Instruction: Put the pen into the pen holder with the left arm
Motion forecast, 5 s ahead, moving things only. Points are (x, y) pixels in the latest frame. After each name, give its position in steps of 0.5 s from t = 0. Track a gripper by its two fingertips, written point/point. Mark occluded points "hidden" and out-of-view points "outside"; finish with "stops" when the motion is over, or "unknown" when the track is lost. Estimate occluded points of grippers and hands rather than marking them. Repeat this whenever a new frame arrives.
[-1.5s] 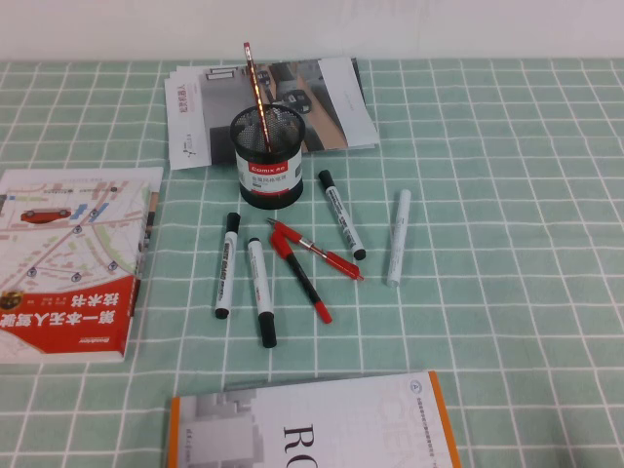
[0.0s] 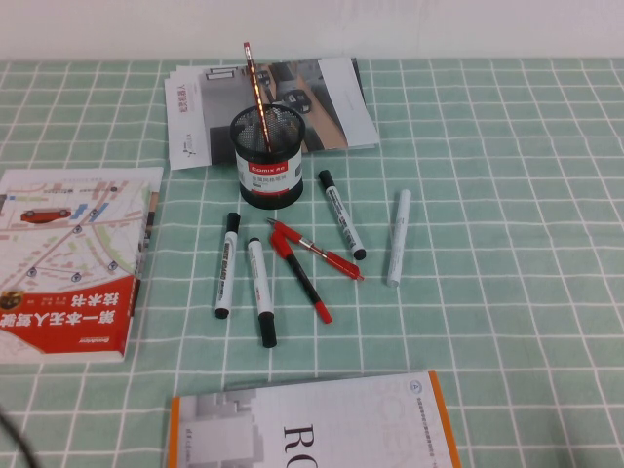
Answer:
white marker with black cap: (227, 265) (227, 265) (227, 265) (227, 265) (227, 265) (227, 265) (223, 250) (205, 102) (216, 78) (234, 85) (253, 93)
robot's left gripper: outside (86, 240)/(86, 240) (229, 212)/(229, 212) (225, 244)/(247, 247) (224, 259)/(249, 262) (227, 269)/(250, 273) (227, 266)/(236, 268) (204, 129)/(215, 131) (234, 52)/(244, 53) (254, 86)/(263, 86) (254, 108)/(266, 108)

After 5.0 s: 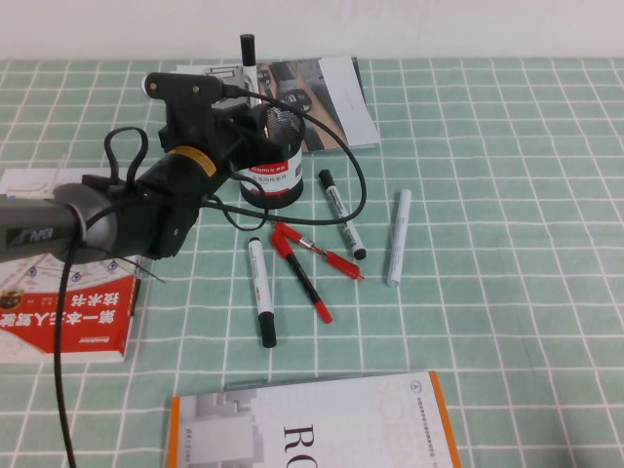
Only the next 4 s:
white marker with black cap: (253, 93) (266, 130) stops
red and black pencil: (262, 114) (275, 113) stops
robot's left gripper: (254, 108)/(266, 108) (238, 101)/(252, 102) (149, 179)/(149, 179) (94, 318)/(94, 319) (55, 321)/(56, 321) outside outside outside outside

